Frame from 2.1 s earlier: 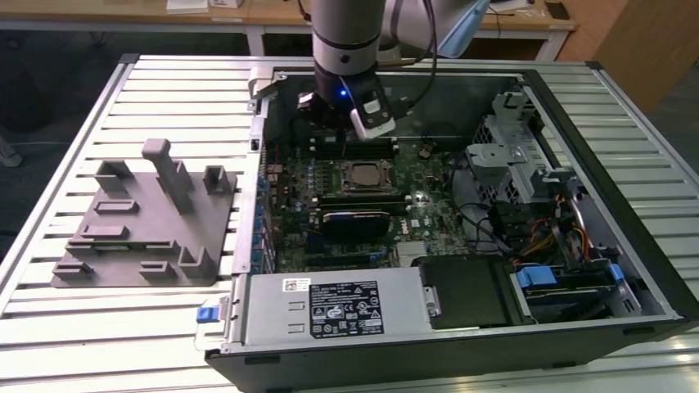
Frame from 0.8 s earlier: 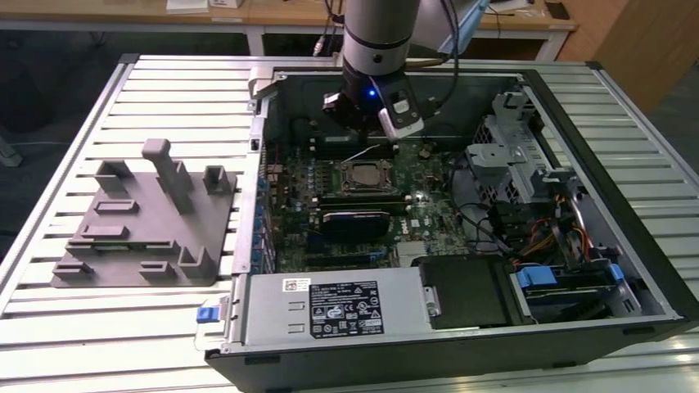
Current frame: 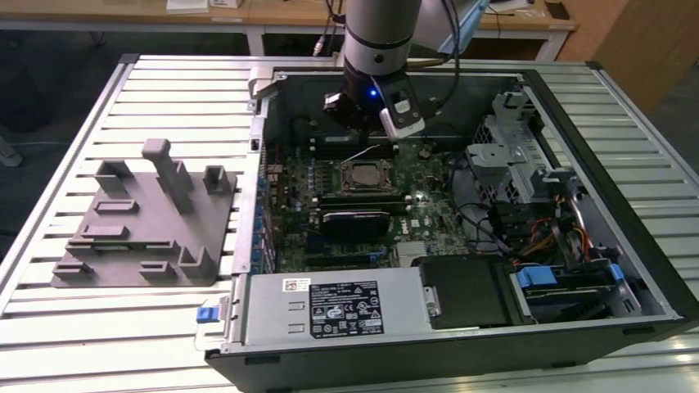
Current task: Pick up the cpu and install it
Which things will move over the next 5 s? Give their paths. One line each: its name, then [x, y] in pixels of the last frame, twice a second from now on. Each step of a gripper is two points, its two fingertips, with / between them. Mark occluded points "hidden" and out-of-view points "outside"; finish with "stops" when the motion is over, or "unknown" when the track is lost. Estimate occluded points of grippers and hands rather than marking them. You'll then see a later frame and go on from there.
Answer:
gripper: [363, 145]/[363, 145] [365, 146]/[364, 146] [367, 148]/[367, 148] [370, 150]/[369, 150] [372, 151]/[372, 151] stops

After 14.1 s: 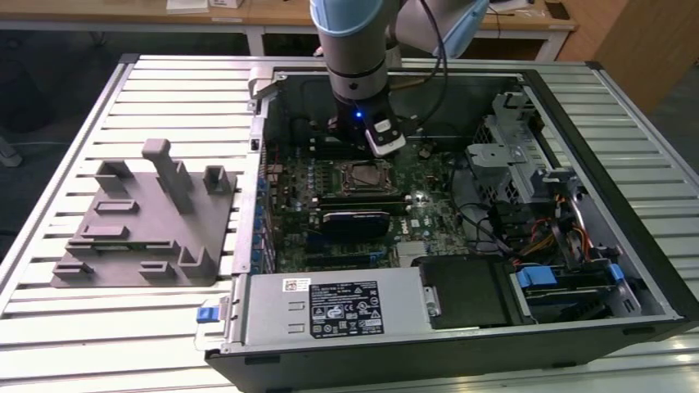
gripper: [370, 159]/[370, 159] [370, 156]/[370, 155] [371, 153]/[370, 153] [371, 153]/[370, 153] [371, 153]/[370, 153] [371, 155]/[370, 155] [369, 158]/[369, 158] [367, 161]/[367, 161] [366, 166]/[366, 166] [365, 171]/[364, 171] [363, 176]/[363, 176]

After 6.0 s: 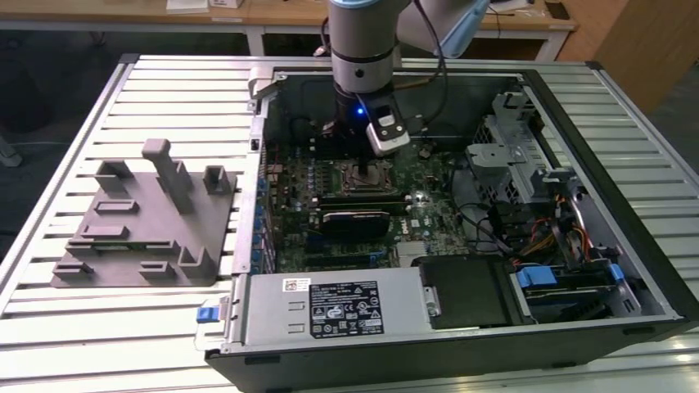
gripper: [363, 176]/[363, 176] [364, 173]/[363, 173] [365, 172]/[365, 172] [369, 171]/[368, 171] [369, 167]/[369, 167] [370, 165]/[370, 164] [370, 164]/[370, 164] [370, 164]/[370, 164] [370, 162]/[370, 162] stops

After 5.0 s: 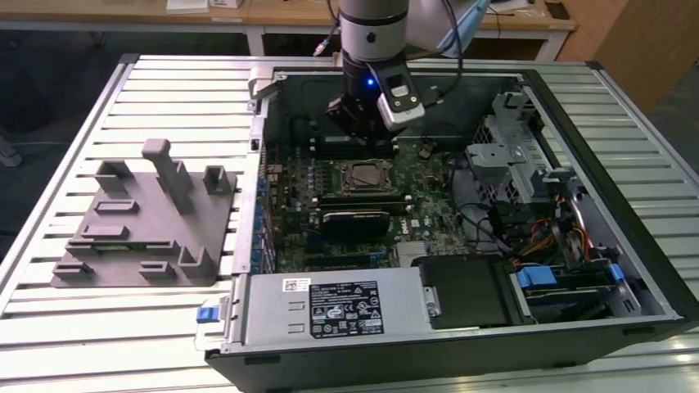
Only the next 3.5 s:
gripper: [371, 159]/[371, 159] [373, 162]/[372, 162] [375, 166]/[374, 166] [376, 170]/[376, 170] [379, 174]/[378, 174] [381, 179]/[381, 179] [383, 183]/[383, 183] [384, 188]/[384, 188]

